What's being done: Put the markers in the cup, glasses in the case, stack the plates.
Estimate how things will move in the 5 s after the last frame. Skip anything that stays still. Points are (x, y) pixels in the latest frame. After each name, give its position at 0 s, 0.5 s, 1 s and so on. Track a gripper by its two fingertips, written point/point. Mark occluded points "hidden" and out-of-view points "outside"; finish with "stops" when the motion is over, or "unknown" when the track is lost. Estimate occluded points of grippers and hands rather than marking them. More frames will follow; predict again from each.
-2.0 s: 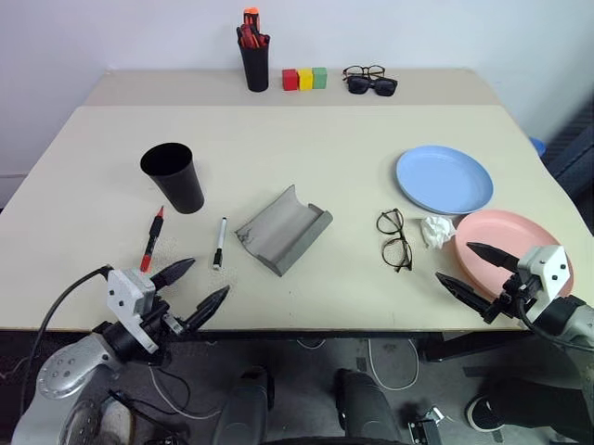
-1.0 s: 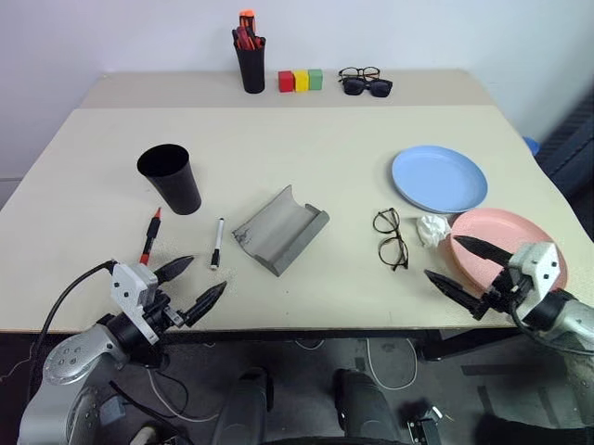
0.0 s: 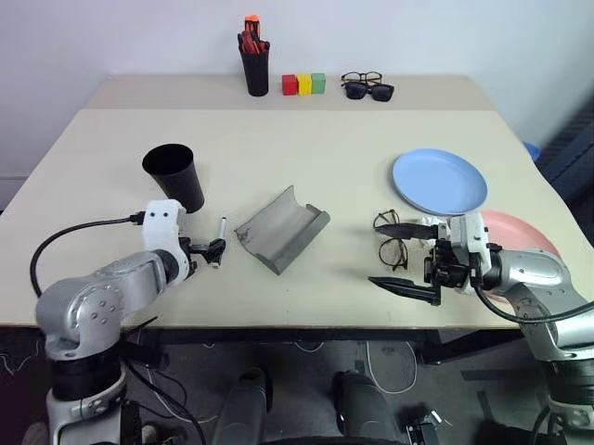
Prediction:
white marker with black cap: (220, 244) (210, 244) (205, 247) (197, 131) (105, 93) (140, 97) (170, 127) hidden (165, 181) stops
red and black marker: hidden hidden (152, 239) hidden (152, 239) hidden hidden hidden (148, 239) (155, 238) (169, 237)
left gripper: (184, 239)/(224, 241) (184, 238)/(214, 237) (201, 234)/(210, 234) (192, 126)/(201, 127) (100, 98)/(110, 97) (136, 104)/(145, 103) (166, 134)/(175, 134) (136, 152)/(179, 150) (122, 209)/(162, 212) (113, 231)/(148, 236) (121, 231)/(154, 235)
right gripper: (368, 277)/(374, 228) (366, 274)/(375, 227) (367, 269)/(378, 222) (365, 247)/(379, 204) (361, 238)/(375, 196) (361, 237)/(378, 196) (357, 233)/(375, 190) (358, 234)/(374, 192) (353, 242)/(366, 197) (351, 249)/(362, 204) (353, 260)/(361, 214)

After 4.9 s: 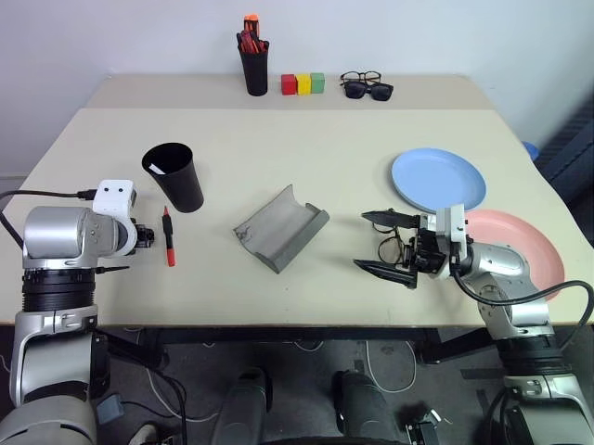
red and black marker: (169, 236) (168, 238) (168, 238) (161, 238) (149, 252) (189, 207) (201, 138) (178, 104) (159, 109) hidden (179, 180)
left gripper: (121, 232)/(153, 235) (122, 226)/(157, 237) (149, 232)/(180, 229) (153, 236)/(166, 232) (143, 241)/(151, 240) (184, 200)/(193, 202) (197, 138)/(206, 141) (174, 112)/(184, 112) (155, 119)/(164, 119) (142, 119)/(192, 119) (273, 172)/(311, 184)
right gripper: (353, 261)/(361, 214) (352, 260)/(360, 214) (347, 254)/(355, 208) (348, 251)/(359, 206) (350, 252)/(362, 207) (348, 247)/(360, 203) (347, 239)/(360, 198) (346, 231)/(362, 191) (346, 230)/(362, 190) (346, 231)/(361, 190) (373, 235)/(393, 197)

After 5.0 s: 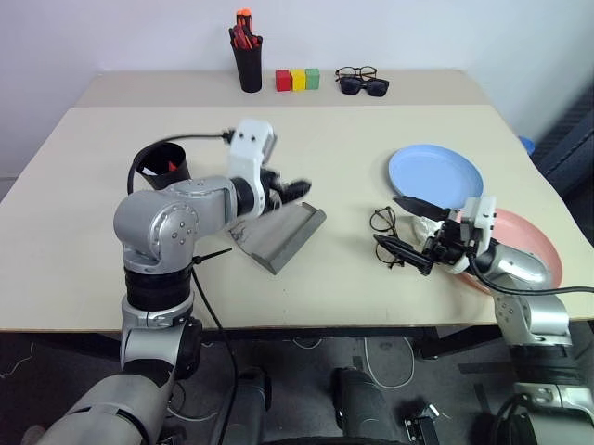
gray glasses case: (283, 231) (283, 231) (279, 226) (281, 215) (298, 214) (310, 216) (316, 217) (321, 217) (322, 217) (319, 214) (318, 213)
left gripper: (273, 172)/(311, 184) (284, 215)/(313, 239) (282, 235)/(297, 251) (278, 234)/(287, 244) (283, 234)/(289, 241) (290, 234)/(295, 241) (296, 235)/(301, 242) (302, 237)/(307, 243) (304, 227)/(308, 251) (294, 207)/(299, 234) (265, 233)/(276, 259)
right gripper: (373, 235)/(393, 197) (380, 238)/(403, 201) (384, 239)/(409, 203) (383, 235)/(410, 199) (383, 234)/(411, 198) (385, 235)/(411, 198) (402, 248)/(427, 212) (423, 266)/(447, 231) (438, 276)/(459, 242) (413, 264)/(432, 237) (393, 254)/(409, 233)

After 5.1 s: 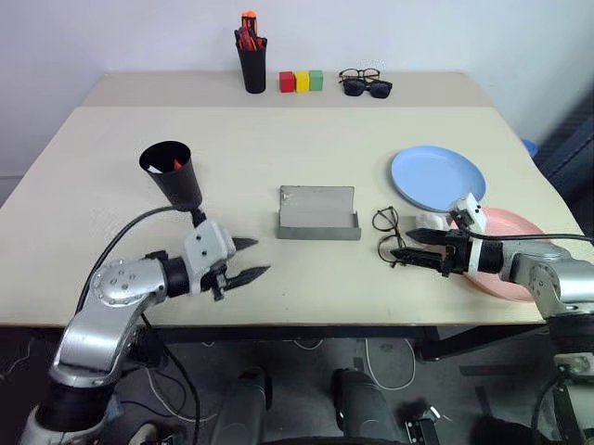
gray glasses case: (318, 213) (318, 213) (306, 219) (301, 222) (301, 222) (299, 224) (296, 227) (298, 228) (302, 229) (304, 230) (309, 230)
thin round-framed eyeglasses: (394, 239) (392, 235) (384, 235) (366, 222) (326, 190) (305, 197) (297, 225) (298, 233) (299, 235) (300, 237) (304, 237)
left gripper: (259, 241)/(271, 266) (256, 252)/(268, 277) (254, 252)/(268, 276) (247, 250)/(263, 273) (235, 247)/(252, 267) (224, 243)/(243, 261) (218, 239)/(238, 257) (218, 238)/(238, 256) (221, 232)/(240, 248) (228, 199)/(236, 206) (251, 177)/(255, 182)
right gripper: (390, 252)/(405, 233) (377, 248)/(390, 230) (377, 238)/(382, 229) (362, 221)/(364, 217) (325, 191)/(328, 186) (301, 198)/(304, 193) (292, 227)/(294, 222) (297, 239)/(302, 224) (311, 246)/(319, 219) (339, 255)/(350, 229) (349, 267)/(362, 241)

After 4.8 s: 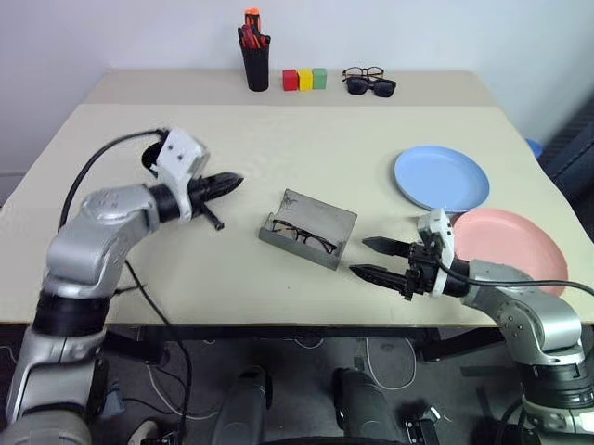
gray glasses case: (308, 229) (309, 232) (310, 235) (308, 242) (312, 240) (311, 240) (305, 253) (301, 269) (300, 274) stops
pink plate: (510, 255) (510, 255) (510, 255) (510, 255) (510, 255) (510, 255) (510, 255) (510, 255) (511, 253) (514, 249) (522, 242)
left gripper: (239, 174)/(243, 179) (268, 182)/(272, 186) (297, 189)/(301, 194) (310, 201)/(314, 207) (305, 233)/(309, 238) (309, 207)/(312, 212) (302, 220)/(305, 226) (323, 213)/(326, 219) (337, 210)/(338, 234) (331, 226)/(331, 273) (330, 222)/(333, 268)
right gripper: (349, 267)/(362, 240) (348, 268)/(362, 243) (347, 269)/(362, 246) (377, 271)/(395, 251) (420, 292)/(441, 270) (418, 291)/(438, 266) (422, 293)/(443, 265) (439, 282)/(467, 260) (449, 272)/(476, 258) (455, 267)/(472, 259) (471, 221)/(481, 215)

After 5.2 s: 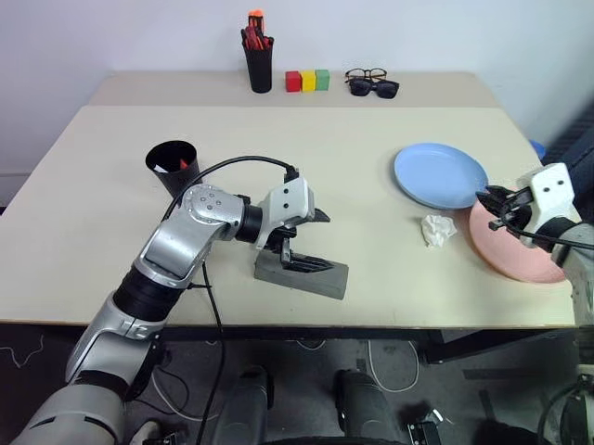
pink plate: (525, 239) (525, 239) (527, 238) (523, 225) (513, 204) (463, 155) (434, 163) (426, 164) stops
blue plate: (439, 175) (439, 175) (439, 175) (431, 169) (428, 168) (428, 168) (428, 168) (426, 168) stops
crumpled white tissue: (435, 230) (435, 230) (435, 230) (435, 230) (435, 230) (435, 230) (435, 230) (428, 220) (415, 203) (419, 152) (428, 165)
left gripper: (330, 220)/(334, 266) (323, 224)/(329, 270) (323, 224)/(329, 270) (320, 225)/(326, 271) (317, 226)/(325, 271) (315, 225)/(326, 269) (305, 224)/(320, 267) (304, 225)/(317, 268) (302, 229)/(316, 271) (295, 225)/(312, 266) (269, 211)/(298, 246)
right gripper: (475, 193)/(485, 186) (467, 234)/(475, 228) (471, 244)/(479, 238) (473, 237)/(478, 232) (470, 216)/(474, 211) (430, 174)/(437, 168) (430, 176)/(450, 163) (427, 206)/(444, 195) (418, 211)/(426, 204) (419, 167)/(426, 162) (419, 156)/(433, 149)

